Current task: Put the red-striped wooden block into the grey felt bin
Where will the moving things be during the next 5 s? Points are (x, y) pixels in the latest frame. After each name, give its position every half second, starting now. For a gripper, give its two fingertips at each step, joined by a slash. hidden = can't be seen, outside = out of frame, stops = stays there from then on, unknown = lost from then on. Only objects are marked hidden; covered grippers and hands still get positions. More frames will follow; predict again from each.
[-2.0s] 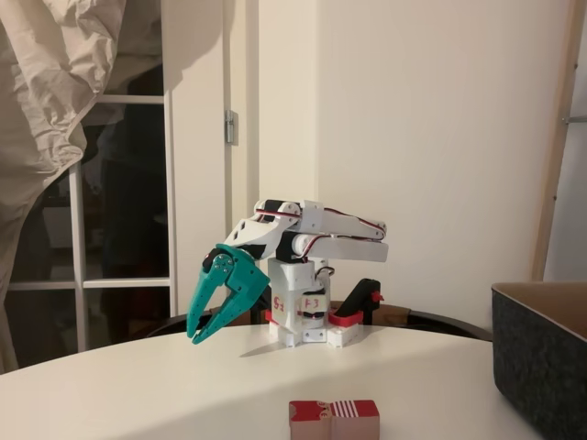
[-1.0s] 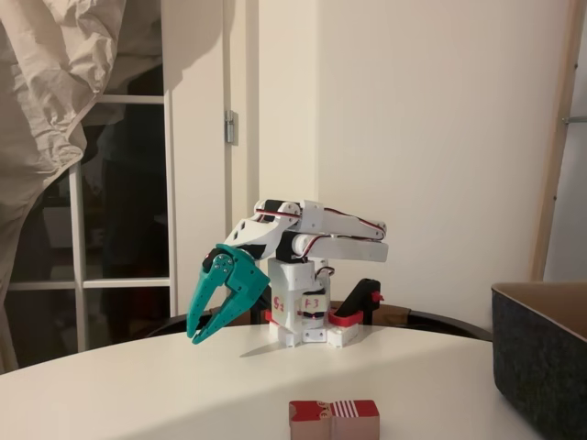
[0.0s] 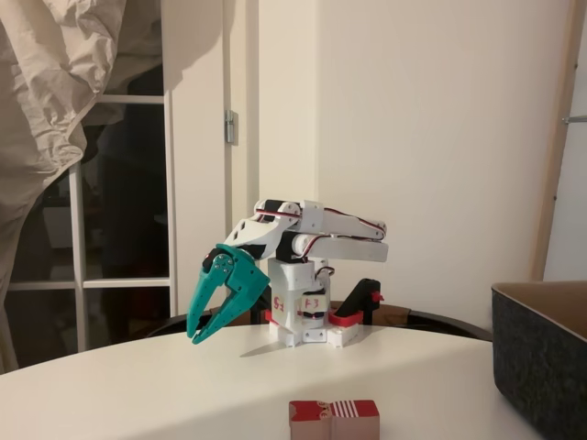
gripper: (156, 274)/(156, 274) (156, 274)/(156, 274) (158, 274)/(158, 274) (167, 203)/(166, 206) (203, 110)/(200, 118) (231, 121)/(226, 129) (278, 126)/(271, 136) (353, 163)/(336, 183) (364, 251)/(344, 262) (414, 291)/(385, 300) (435, 276)/(401, 289)

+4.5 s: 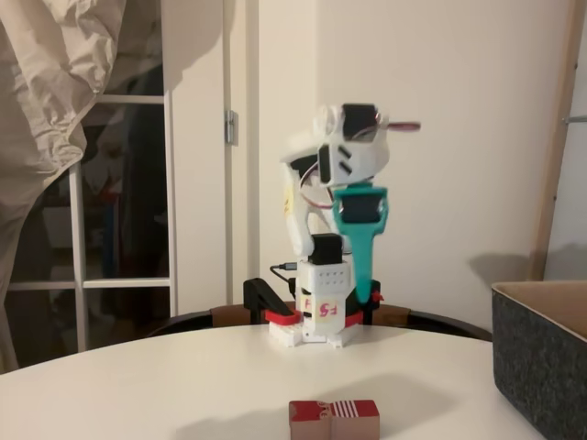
gripper: (414, 291)/(385, 300) (435, 276)/(401, 289) (394, 287)/(363, 300) (405, 360)/(369, 366) (405, 409)/(368, 411) (369, 438)/(337, 433) outside/(329, 438) outside outside outside outside

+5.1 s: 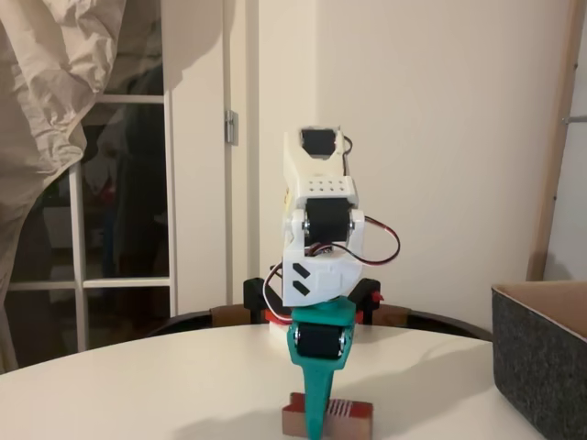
red-striped wooden block: (327, 418) (315, 416) (312, 418) (312, 419) (312, 419) (312, 419) (312, 419) (312, 419) (311, 416) (311, 410) (310, 404)
gripper: outside outside (323, 399)/(312, 401) (318, 404)/(292, 407) (334, 403)/(299, 409) (341, 410)/(305, 412) (338, 422)/(302, 418) outside outside outside outside

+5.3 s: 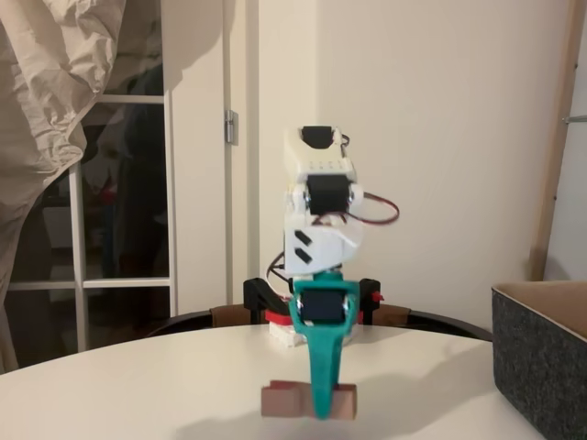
red-striped wooden block: (309, 401) (318, 334) (378, 259) (460, 199) (546, 195) hidden hidden hidden hidden hidden hidden
gripper: (350, 418)/(333, 421) (349, 311)/(332, 322) (412, 181)/(394, 196) (502, 93)/(489, 108) outside/(584, 91) outside outside outside outside (415, 180)/(377, 210) (164, 255)/(159, 272)

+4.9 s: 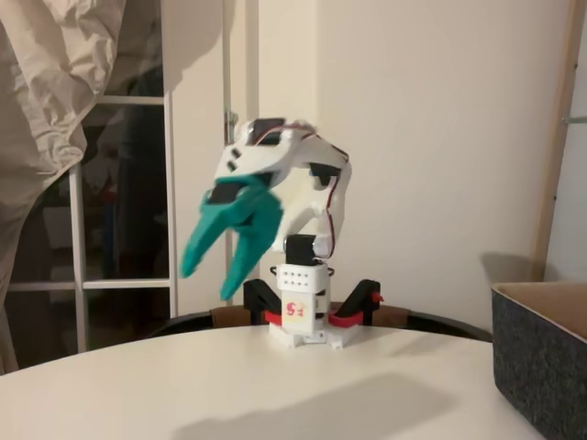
gripper: (190, 237)/(178, 257) (149, 256)/(152, 267) (178, 259)/(177, 270) (189, 282)/(187, 293) (193, 300)/(191, 307) (198, 300)/(198, 300) stops

